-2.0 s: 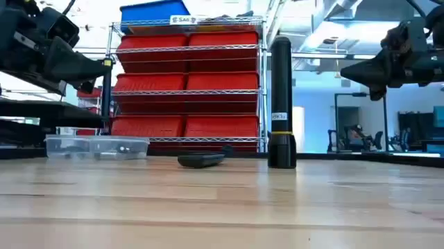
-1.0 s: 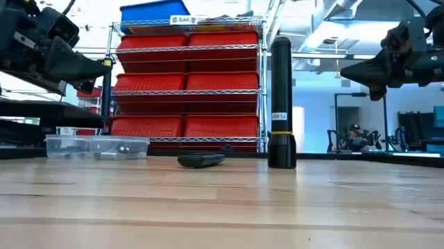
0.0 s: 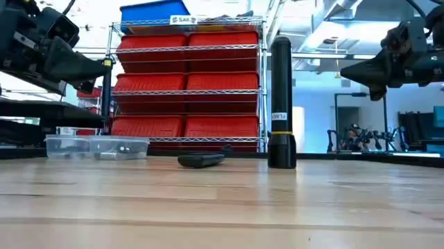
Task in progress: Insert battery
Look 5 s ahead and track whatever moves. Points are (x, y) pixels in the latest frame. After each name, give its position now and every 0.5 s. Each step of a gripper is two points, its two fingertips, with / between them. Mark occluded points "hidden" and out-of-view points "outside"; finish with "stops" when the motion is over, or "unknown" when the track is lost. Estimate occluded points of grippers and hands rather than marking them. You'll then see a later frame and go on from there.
black flashlight: (282, 103) (282, 103) (282, 103) (282, 103) (282, 103) (282, 103) (282, 103) (282, 103) (280, 101) (270, 89) (261, 74)
black flashlight end cap: (281, 42) (281, 42) (281, 42) (281, 42) (281, 42) (281, 42) (281, 42) (281, 42) (279, 41) (268, 31) (259, 23)
right gripper: (341, 72)/(343, 73) (341, 72)/(343, 73) (341, 72)/(343, 73) (341, 72)/(343, 73) (340, 66)/(341, 70) outside outside outside (281, 81)/(277, 93) (264, 73)/(264, 83) (249, 62)/(253, 70)

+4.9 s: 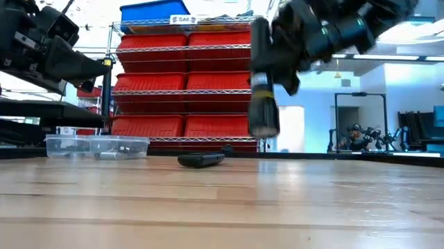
black flashlight: (262, 79) (255, 55) (248, 32) (241, 8) (241, 7) (240, 5) (241, 4) (241, 5) (241, 5) (247, 13) (253, 17)
right gripper: (250, 66)/(254, 75) (244, 46)/(248, 53) (237, 26)/(242, 31) (230, 6)/(236, 9) (230, 6)/(236, 8) (229, 2)/(235, 5) (229, 0)/(235, 3) (228, 1)/(235, 4) (229, 1)/(235, 4) (231, 6)/(237, 12) (234, 10)/(241, 18)

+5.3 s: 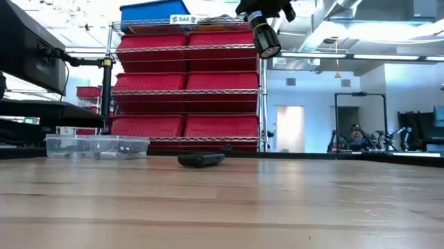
black flashlight: (255, 17) (249, 11) (247, 4) (248, 2) (248, 2) (250, 6) (257, 14) (261, 14) (261, 14) (263, 21) (269, 61)
right gripper: (236, 11)/(244, 19) (231, 9)/(239, 14) outside outside outside outside (235, 9)/(242, 16) (237, 9)/(243, 17) (236, 6)/(242, 16) (239, 14)/(244, 23) (249, 55)/(252, 63)

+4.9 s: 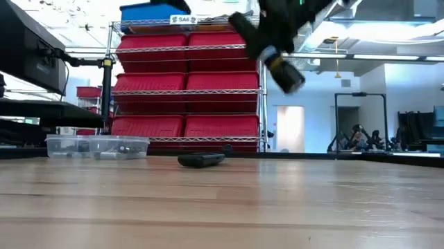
black flashlight: (267, 53) (278, 93) (276, 104) (275, 115) (280, 112) stops
black flashlight end cap: (184, 8) (159, 8) (162, 7) (165, 5) (165, 5) (165, 5) (165, 5) (120, 41) (99, 98) (92, 128) (90, 135)
left gripper: (189, 11)/(185, 11) (164, 12)/(159, 12) (166, 10)/(162, 10) (169, 8)/(164, 8) (169, 8)/(164, 8) (169, 8)/(164, 8) (169, 8)/(164, 8) (115, 47)/(125, 47) (95, 103)/(104, 102) (88, 131)/(96, 130) (86, 138)/(94, 138)
right gripper: (246, 48)/(250, 56) (259, 83)/(262, 91) (258, 94)/(262, 100) (257, 106)/(262, 110) (257, 110)/(262, 115) (255, 88)/(262, 95) (268, 33)/(273, 42) outside outside outside outside

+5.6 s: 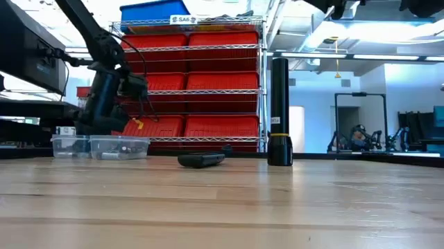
black flashlight end cap: (87, 144) (95, 131) (99, 133) (92, 141) (90, 146) (92, 145) (125, 136) (167, 125) (179, 137) (183, 152) (183, 153)
left gripper: (84, 147)/(92, 147) (92, 135)/(98, 133) (97, 137)/(103, 136) (88, 144)/(95, 144) (87, 149)/(94, 149) (88, 149)/(95, 148) (122, 140)/(129, 139) (164, 128)/(171, 127) (177, 140)/(183, 138) (181, 151)/(186, 150) (178, 138)/(182, 137)

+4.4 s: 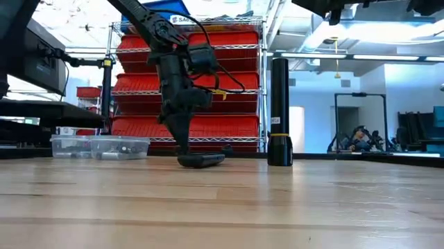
battery: (123, 149) (123, 149) (123, 149) (124, 149) (125, 149) (126, 149) (126, 149) (128, 141) (131, 133) (152, 96) (192, 36)
left gripper: (182, 154)/(187, 152) (179, 140)/(183, 139) (146, 106)/(150, 105) (134, 114)/(139, 114) (129, 135)/(135, 134) (125, 152)/(132, 151) (125, 152)/(130, 151) (128, 144)/(134, 142) (132, 135)/(137, 134) (153, 98)/(158, 95) (194, 35)/(198, 33)
right gripper: (291, 1)/(295, 3) (291, 1)/(295, 3) (291, 1)/(295, 3) (291, 3)/(295, 5) (292, 5)/(295, 7) (292, 7)/(296, 9) (292, 7)/(296, 9) (292, 4)/(296, 6) (291, 1)/(296, 3) (297, 11)/(302, 13) (318, 65)/(320, 76)

